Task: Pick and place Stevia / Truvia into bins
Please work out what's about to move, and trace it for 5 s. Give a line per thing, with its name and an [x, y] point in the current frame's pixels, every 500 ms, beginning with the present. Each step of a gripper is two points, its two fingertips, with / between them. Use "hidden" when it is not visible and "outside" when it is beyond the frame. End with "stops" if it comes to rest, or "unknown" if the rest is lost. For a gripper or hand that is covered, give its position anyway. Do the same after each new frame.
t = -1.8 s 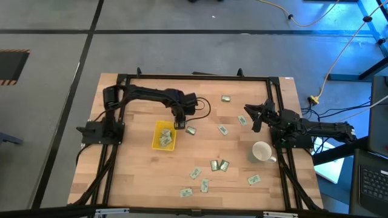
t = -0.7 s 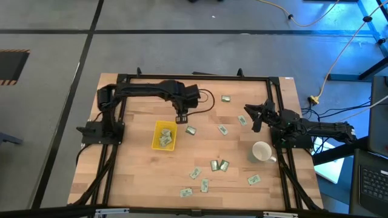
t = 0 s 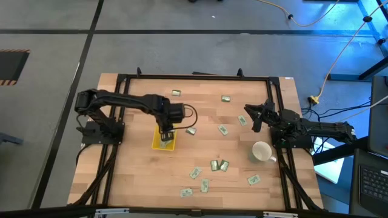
robot's left gripper: [169, 129]/[169, 130] [169, 132]/[169, 132] [169, 129]/[169, 132] [180, 123]/[180, 125] [188, 124]/[188, 126] [189, 129]/[189, 131] [188, 130]/[188, 131] [186, 124]/[186, 124] [171, 124]/[171, 124] [168, 128]/[168, 129] [173, 121]/[174, 124]

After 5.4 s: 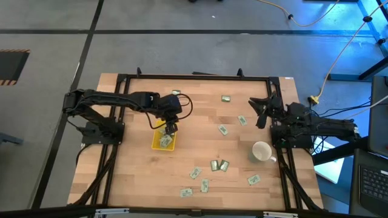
robot's right gripper: [248, 101]/[249, 99] [229, 111]/[230, 108] [238, 116]/[240, 114] [239, 118]/[242, 117] [241, 120]/[243, 117] [238, 120]/[244, 116] [238, 119]/[242, 116] [239, 122]/[243, 119] stops

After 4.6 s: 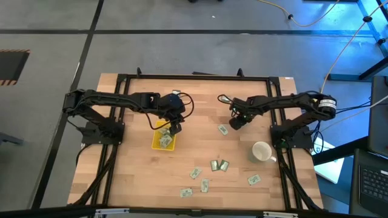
green sweetener packet: hidden hidden hidden hidden [204, 124] [205, 125] [205, 126] [201, 127] [190, 129] [176, 131] [171, 132]
robot's left gripper: [184, 119]/[184, 121] [184, 119]/[184, 121] [184, 119]/[184, 121] [195, 115]/[195, 119] [204, 120]/[203, 126] [204, 123]/[203, 128] [205, 123]/[204, 128] [204, 125]/[204, 126] [187, 127]/[187, 127] [168, 128]/[168, 128] [165, 132]/[165, 132]
robot's right gripper: [240, 122]/[242, 121] [241, 123]/[243, 122] [241, 121]/[241, 121] [212, 121]/[212, 121] [206, 127]/[206, 127] [207, 128]/[207, 128] [207, 128]/[207, 128] [207, 128]/[206, 127] [210, 125]/[211, 121] [216, 125]/[218, 121] [220, 128]/[222, 124]

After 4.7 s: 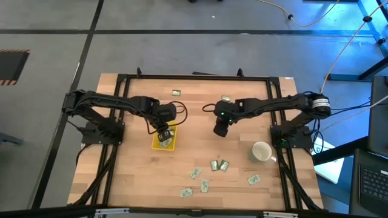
robot's left gripper: [166, 130]/[166, 130] [165, 132]/[165, 133] [165, 131]/[166, 133] [167, 130]/[168, 133] [192, 124]/[193, 127] [199, 117]/[201, 121] [202, 114]/[204, 118] [201, 115]/[203, 119] [201, 114]/[203, 120] [201, 113]/[204, 118] [203, 115]/[203, 116]
robot's right gripper: [217, 126]/[219, 121] [220, 130]/[223, 126] [221, 130]/[224, 127] [223, 129]/[223, 128] [215, 124]/[215, 123] [207, 119]/[207, 119] [205, 119]/[205, 119] stops

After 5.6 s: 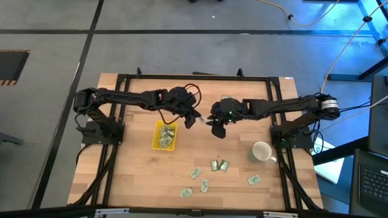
green sweetener packet: [202, 119] [182, 130] [169, 131] [167, 133] hidden [169, 139] stops
robot's left gripper: [201, 116]/[201, 116] [183, 126]/[183, 126] [166, 129]/[166, 129] [168, 132]/[168, 132] [172, 135]/[172, 135] [169, 133]/[168, 136] [171, 128]/[171, 131] [179, 124]/[178, 126] [176, 127]/[175, 129] stops
robot's right gripper: [206, 124]/[207, 119] [224, 124]/[226, 119] [221, 123]/[224, 118] [221, 123]/[223, 118] [220, 123]/[222, 118] [220, 122]/[222, 118] [211, 121]/[213, 116] [218, 131]/[218, 124] [226, 152]/[226, 145] [243, 179]/[243, 172] [247, 184]/[248, 178]

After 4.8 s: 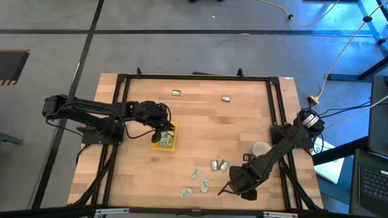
robot's left gripper: [175, 128]/[174, 130] [174, 128]/[174, 130] [174, 128]/[174, 130] [174, 128]/[174, 130] [174, 128]/[174, 130] [174, 128]/[174, 130] [174, 128]/[174, 130] [175, 128]/[174, 130] [175, 127]/[175, 130] [184, 128]/[182, 136] [186, 116]/[187, 124]
robot's right gripper: [247, 183]/[247, 176] [249, 185]/[250, 178] [250, 183]/[251, 179] [251, 182]/[251, 179] [251, 182]/[251, 179] [249, 180]/[250, 178] [249, 179]/[249, 179] [240, 182]/[240, 182] [219, 173]/[219, 173] [189, 126]/[189, 126] [182, 115]/[182, 115]

